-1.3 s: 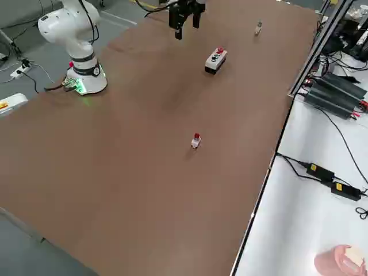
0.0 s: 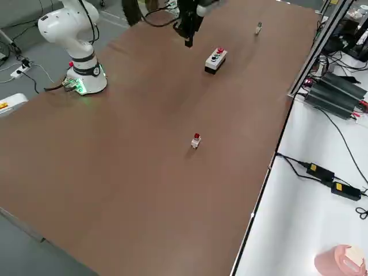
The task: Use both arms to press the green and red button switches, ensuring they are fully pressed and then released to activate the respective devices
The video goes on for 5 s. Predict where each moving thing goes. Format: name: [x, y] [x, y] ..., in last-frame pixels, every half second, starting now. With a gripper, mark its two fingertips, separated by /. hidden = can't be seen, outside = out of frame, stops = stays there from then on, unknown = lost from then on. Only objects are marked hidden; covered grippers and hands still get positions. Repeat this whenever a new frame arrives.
robot's left gripper: outside outside [263, 5]/[263, 5] [261, 14]/[261, 14] [261, 20]/[261, 20] [261, 21]/[261, 21] stops
robot's right gripper: [188, 46]/[189, 46] [194, 72]/[194, 72] [196, 93]/[196, 93] [200, 109]/[200, 109] [199, 124]/[199, 123] [196, 128]/[196, 128] [196, 129]/[196, 128] [196, 131]/[196, 131] [196, 133]/[196, 132] stops

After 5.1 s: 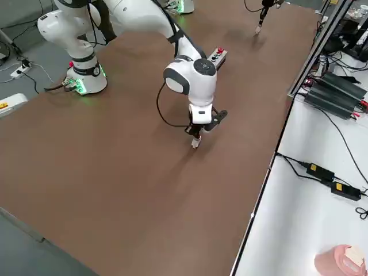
robot's left gripper: [261, 24]/[261, 23] [260, 24]/[260, 23] [260, 24]/[260, 23] [260, 23]/[260, 23] [260, 23]/[260, 23] [259, 22]/[259, 21] [261, 20]/[261, 19] [267, 4]/[268, 3] outside outside outside
robot's right gripper: [196, 135]/[196, 135] [196, 135]/[197, 135] [196, 135]/[196, 135] [195, 134]/[195, 134] [195, 134]/[195, 134] [194, 134]/[195, 134] [195, 131]/[196, 131] [201, 122]/[201, 122] [200, 113]/[207, 107] [199, 88]/[213, 78] [189, 58]/[204, 48]

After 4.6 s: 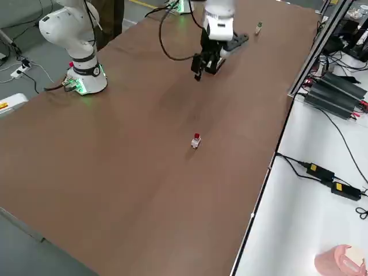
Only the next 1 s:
robot's right gripper: [198, 81]/[212, 71] [187, 55]/[202, 46] [186, 48]/[201, 38]

